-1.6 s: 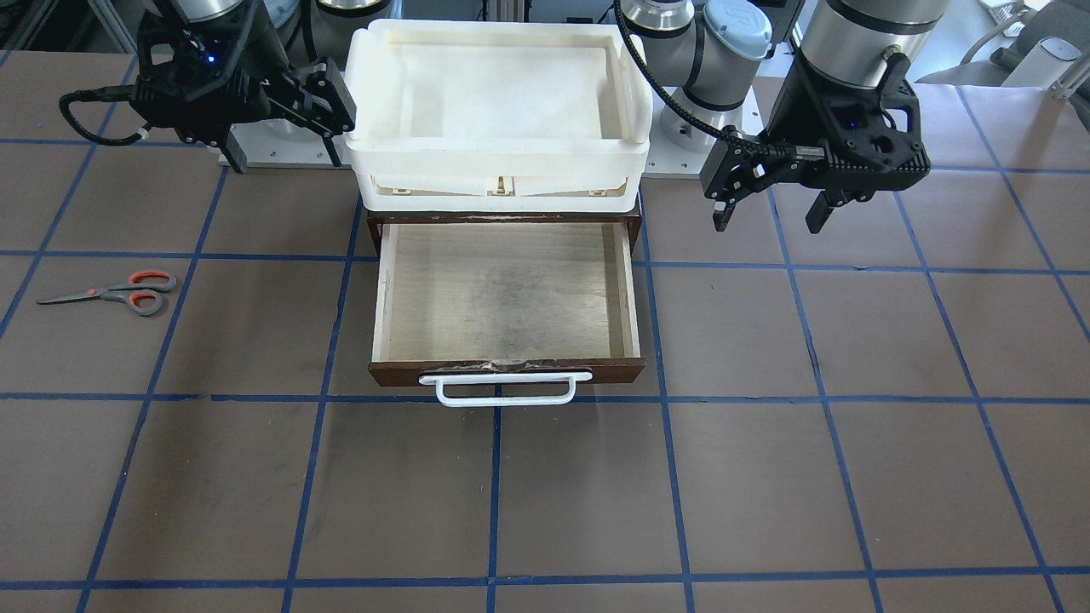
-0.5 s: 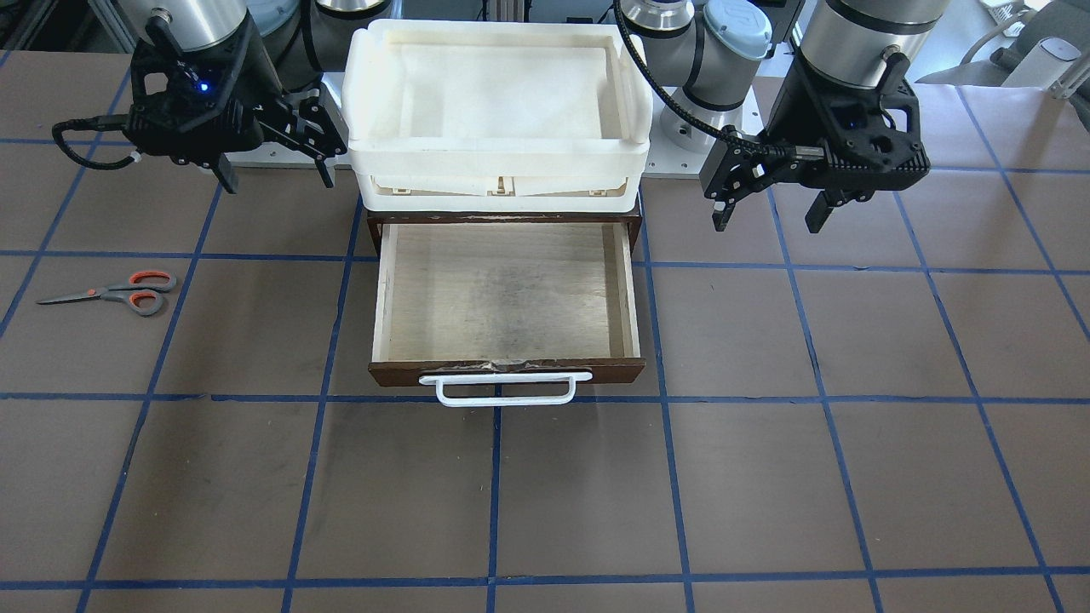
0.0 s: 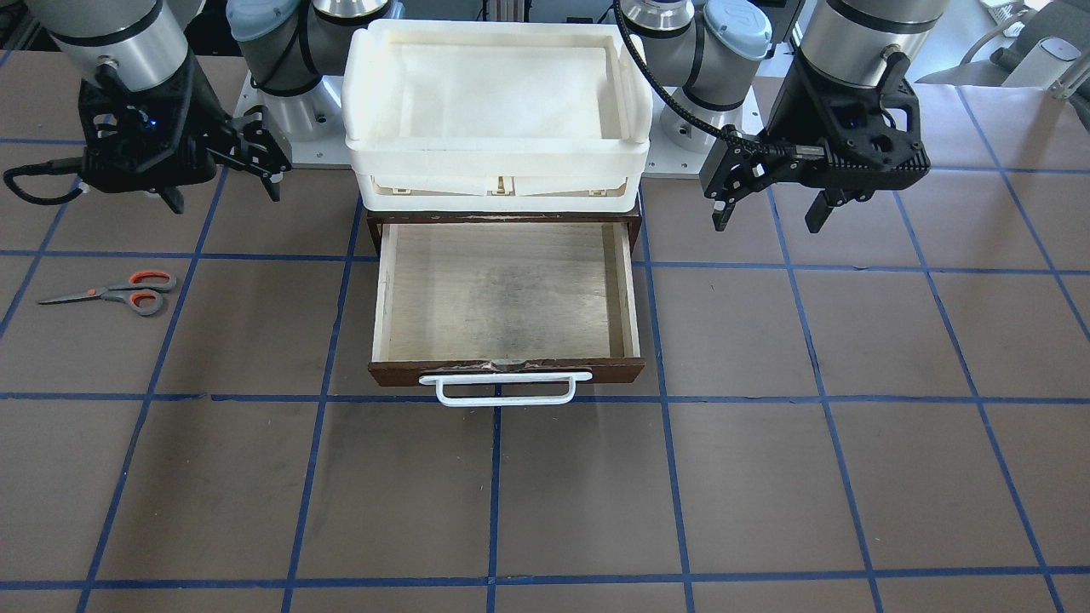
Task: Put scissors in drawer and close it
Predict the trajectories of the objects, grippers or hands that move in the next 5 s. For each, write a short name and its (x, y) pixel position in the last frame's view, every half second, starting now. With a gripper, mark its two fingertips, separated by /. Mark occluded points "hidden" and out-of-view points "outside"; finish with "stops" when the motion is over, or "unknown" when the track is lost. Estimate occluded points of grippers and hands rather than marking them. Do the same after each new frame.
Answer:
scissors with orange-grey handles: (123, 295) (123, 295) (123, 295) (123, 295) (123, 295) (123, 295) (108, 296) (91, 297) (73, 298) (108, 297) (155, 295)
left gripper: (179, 211)/(276, 199) (128, 238)/(203, 207) (78, 266)/(131, 215) (74, 293)/(96, 263) (79, 309)/(89, 292) (86, 308)/(92, 295) (70, 307)/(75, 295) (49, 308)/(54, 296) (28, 308)/(33, 296) (60, 307)/(65, 294) (106, 305)/(111, 291)

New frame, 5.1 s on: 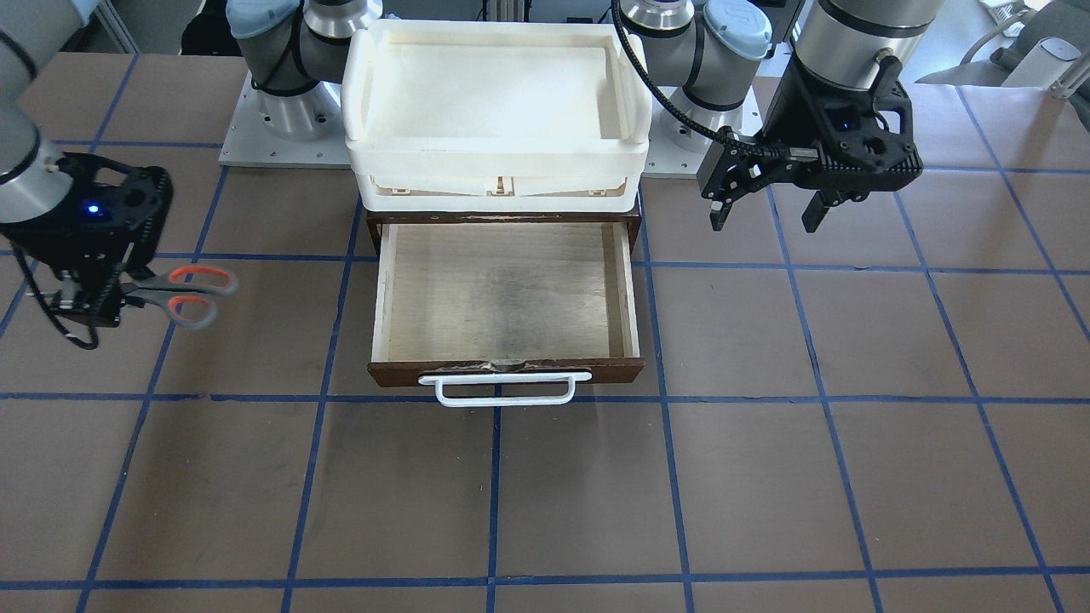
scissors with orange-grey handles: (160, 295) (289, 290) (417, 286) (512, 286) (515, 300) (517, 310) stops
left gripper: (111, 305)/(116, 291) (252, 305)/(255, 291) (392, 306)/(394, 290) (496, 308)/(496, 291) (500, 312)/(500, 297) (478, 315)/(481, 298) (441, 317)/(450, 295) (366, 255)/(410, 238) (290, 193)/(369, 181) (234, 147)/(339, 139) (239, 147)/(341, 143)
right gripper: (715, 230)/(809, 232) (717, 230)/(810, 232) (718, 230)/(811, 232) (718, 230)/(812, 232) (717, 230)/(811, 232) (716, 231)/(810, 233) (715, 233)/(809, 235) (700, 305)/(791, 310) (686, 378)/(773, 386) (665, 440)/(748, 450) (626, 470)/(705, 477)

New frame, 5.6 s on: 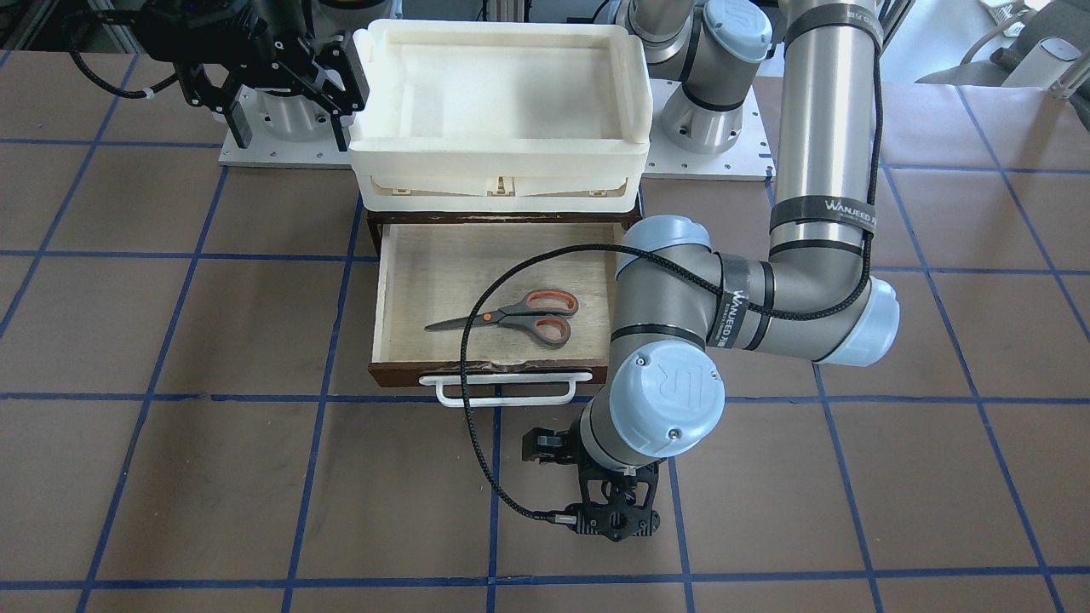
scissors with orange-grey handles: (519, 318) (519, 313) (519, 308) (519, 303) (519, 293) (519, 282) (519, 271) (519, 259) (519, 249) (519, 239) hidden
wooden drawer with white handle: (506, 306) (506, 303) (506, 299) (506, 295) (506, 286) (506, 277) (506, 268) (506, 259) (505, 251) (504, 244) (504, 241)
right gripper: (579, 506)/(652, 509) (578, 488)/(651, 491) (577, 469)/(649, 473) (576, 451)/(647, 455) (574, 440)/(645, 444) (572, 429)/(642, 432) (570, 417)/(640, 420) (568, 402)/(638, 406) (566, 386)/(635, 390) (564, 370)/(632, 373) (564, 356)/(631, 359)

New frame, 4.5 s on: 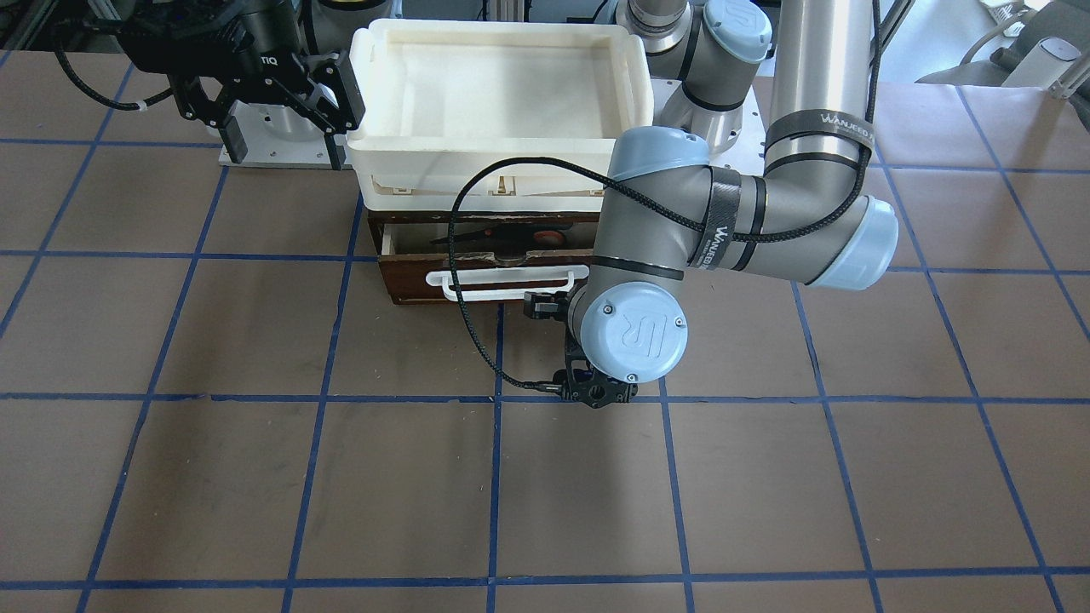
right gripper: (564, 370)/(632, 373) (564, 355)/(631, 359) (564, 341)/(630, 345) (566, 326)/(633, 330) (567, 317)/(634, 321) (588, 315)/(657, 318) (620, 314)/(693, 316) (651, 303)/(729, 305) (670, 243)/(759, 242) (696, 200)/(793, 197) (733, 209)/(827, 204)

